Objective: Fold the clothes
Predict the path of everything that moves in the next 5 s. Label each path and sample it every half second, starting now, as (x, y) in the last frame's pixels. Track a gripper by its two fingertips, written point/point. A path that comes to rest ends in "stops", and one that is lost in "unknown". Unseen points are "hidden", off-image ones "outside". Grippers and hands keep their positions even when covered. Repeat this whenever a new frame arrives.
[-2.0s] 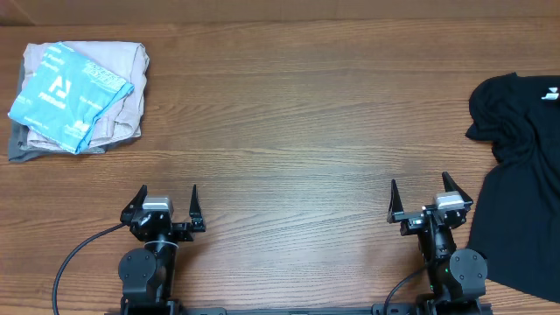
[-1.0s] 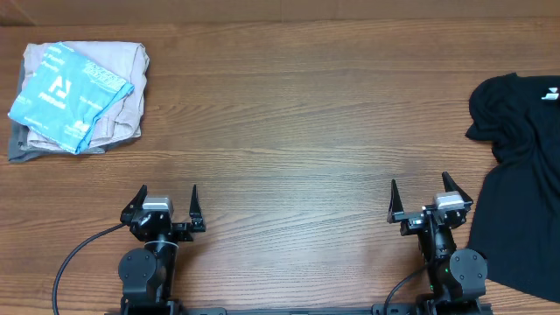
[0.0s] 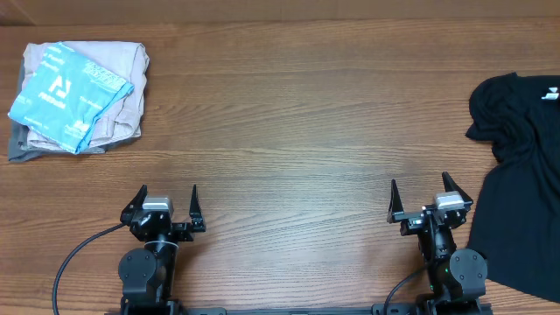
robot's right gripper: (393, 182)/(442, 174) (393, 182)/(442, 174) (393, 182)/(442, 173) (419, 188)/(481, 174) (470, 187)/(551, 176) (446, 110)/(512, 101) (464, 96)/(510, 105) (467, 104)/(476, 106) (467, 126)/(468, 126) (479, 127)/(479, 127) (478, 131)/(478, 131)

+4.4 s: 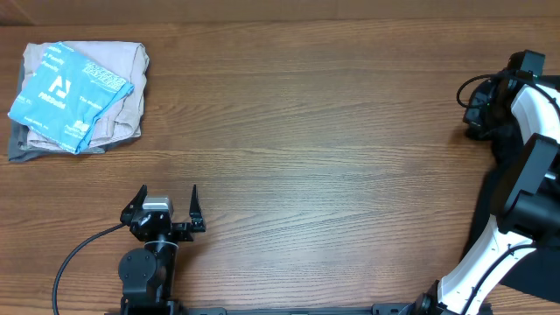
black shirt: (527, 182) (527, 182) (527, 182) (521, 180) (510, 178) (497, 177) stops
robot's right gripper: (476, 126)/(476, 126) (480, 128)/(480, 128) (474, 133)/(474, 133) (444, 125)/(444, 125) (340, 118)/(340, 118) (271, 127)/(276, 127) (364, 112)/(376, 115) (388, 110)/(405, 117) (402, 99)/(419, 108) (419, 85)/(436, 95) (418, 92)/(434, 101)

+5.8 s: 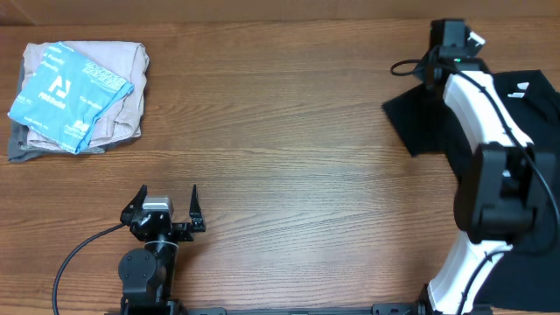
black shirt: (499, 175) (487, 169) (468, 163) (458, 163) stops
robot's left gripper: (145, 188)/(192, 186) (145, 188)/(192, 186) (145, 188)/(192, 186) (145, 188)/(192, 186) (145, 188)/(192, 186) (145, 188)/(192, 186) (145, 188)/(192, 186) (146, 188)/(192, 186) (145, 188)/(192, 186) (166, 180)/(212, 189) (192, 118)/(235, 134)
robot's right gripper: (442, 74)/(442, 74) (426, 75)/(426, 75) (323, 70)/(325, 70) (245, 118)/(246, 118) (321, 140)/(321, 140) (335, 162)/(335, 162) (316, 172)/(316, 172) (245, 207)/(245, 207) (313, 135)/(314, 135) (439, 114)/(444, 116) (490, 103)/(500, 112)

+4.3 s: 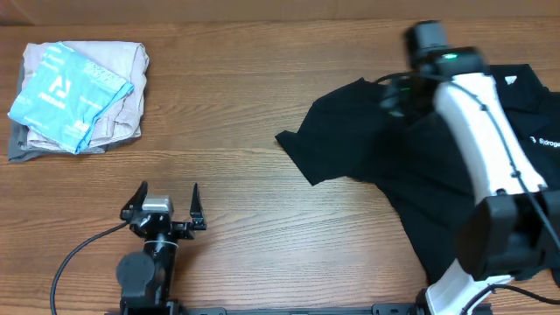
robot's left gripper: (147, 183)/(194, 183) (171, 153)/(217, 167) (246, 101)/(284, 117) (284, 110)/(317, 128) (288, 118)/(317, 134) (284, 121)/(315, 139) (285, 117)/(316, 135) (286, 116)/(317, 134) (286, 114)/(317, 133) (286, 116)/(317, 134) (281, 114)/(313, 132)
robot's right gripper: (397, 116)/(401, 117) (481, 110)/(488, 116) (516, 88)/(525, 101) (508, 91)/(515, 104) (500, 107)/(509, 126) (512, 128)/(525, 157) (481, 184)/(494, 212) (452, 237)/(464, 269) (445, 247)/(451, 277) (440, 252)/(444, 278) (444, 253)/(447, 278)

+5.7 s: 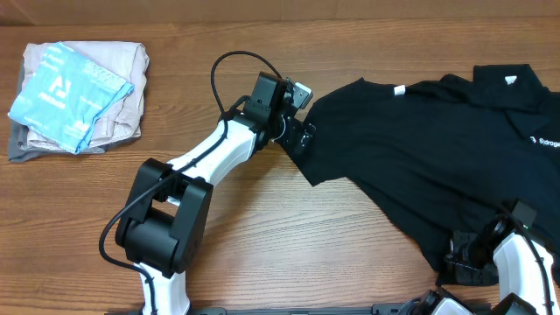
black shirt: (455, 163) (455, 163) (455, 163) (462, 154) (473, 125) (457, 99) (435, 101) (430, 113) (428, 124) (427, 129) (425, 131)
robot's left gripper: (280, 115)/(312, 133) (281, 128)/(305, 141) (287, 141)/(292, 144) (300, 111)/(300, 111) (334, 18)/(334, 18) outside outside outside (344, 7)/(344, 7) (343, 19)/(344, 19) (342, 19)/(342, 19)
robot's right gripper: (448, 264)/(448, 265) (448, 264)/(448, 265) (448, 264)/(448, 265) (451, 255)/(452, 256) (550, 168)/(551, 169) outside outside outside (540, 130)/(541, 130) (522, 140)/(528, 147) (517, 140)/(537, 164)

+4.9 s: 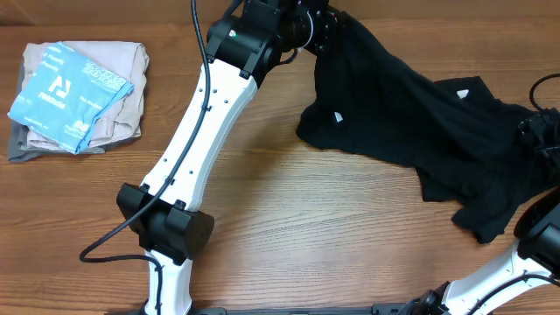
black shirt: (425, 131) (425, 131) (425, 132) (425, 132) (425, 133) (422, 126) (411, 114) (394, 102) (376, 89) (328, 109) (333, 135)
robot's left gripper: (342, 19)/(342, 19) (341, 19)/(343, 19) (341, 17)/(344, 19) (341, 17)/(344, 19) (341, 17)/(344, 19) outside outside outside outside outside outside
robot's right gripper: (518, 138)/(538, 162) (509, 160)/(521, 182) (495, 167)/(500, 185) (497, 160)/(500, 171) (502, 160)/(503, 162) (526, 129)/(526, 129) (531, 66)/(531, 66) (526, 52)/(526, 52) outside (529, 21)/(529, 21) (425, 64)/(425, 64)

